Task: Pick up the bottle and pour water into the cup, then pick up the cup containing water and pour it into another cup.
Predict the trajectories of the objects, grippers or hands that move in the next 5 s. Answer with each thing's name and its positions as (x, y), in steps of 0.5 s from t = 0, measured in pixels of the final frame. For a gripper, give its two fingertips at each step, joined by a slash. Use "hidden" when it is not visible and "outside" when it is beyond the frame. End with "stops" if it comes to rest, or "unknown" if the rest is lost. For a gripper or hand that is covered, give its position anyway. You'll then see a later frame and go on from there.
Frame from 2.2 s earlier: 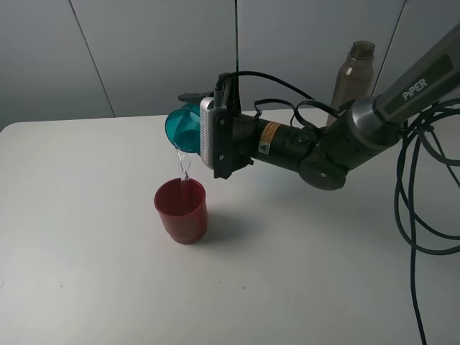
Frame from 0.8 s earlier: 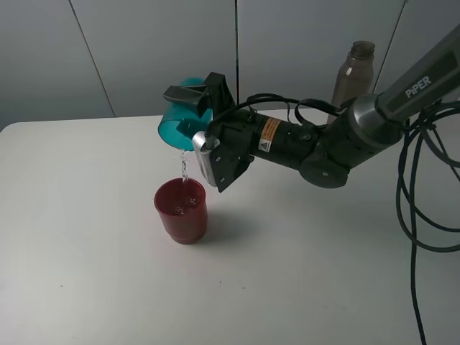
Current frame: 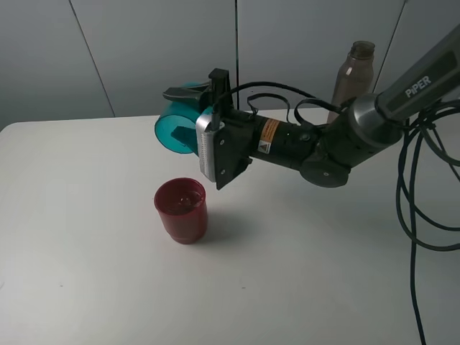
teal translucent cup: (183, 119) (212, 105) (248, 107) (260, 132) (265, 137) (267, 141) stops
black robot gripper: (171, 134)/(163, 94) (192, 117)/(212, 88) (224, 116)/(260, 105) (239, 135)/(272, 127) (243, 138)/(276, 131) (245, 141)/(278, 133) (245, 142)/(279, 134) (243, 144)/(282, 133) (245, 153)/(289, 134) (261, 161)/(304, 138) (318, 137)/(356, 120)

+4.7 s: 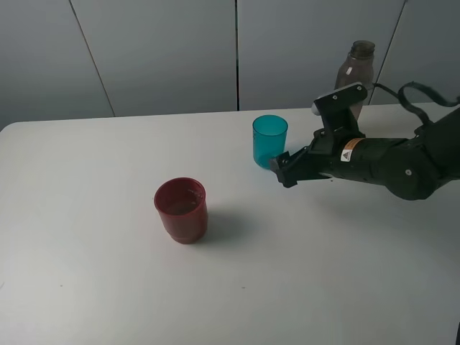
black robot gripper: (270, 161)/(315, 138) (345, 124)/(379, 110) outside outside outside outside outside outside outside outside outside

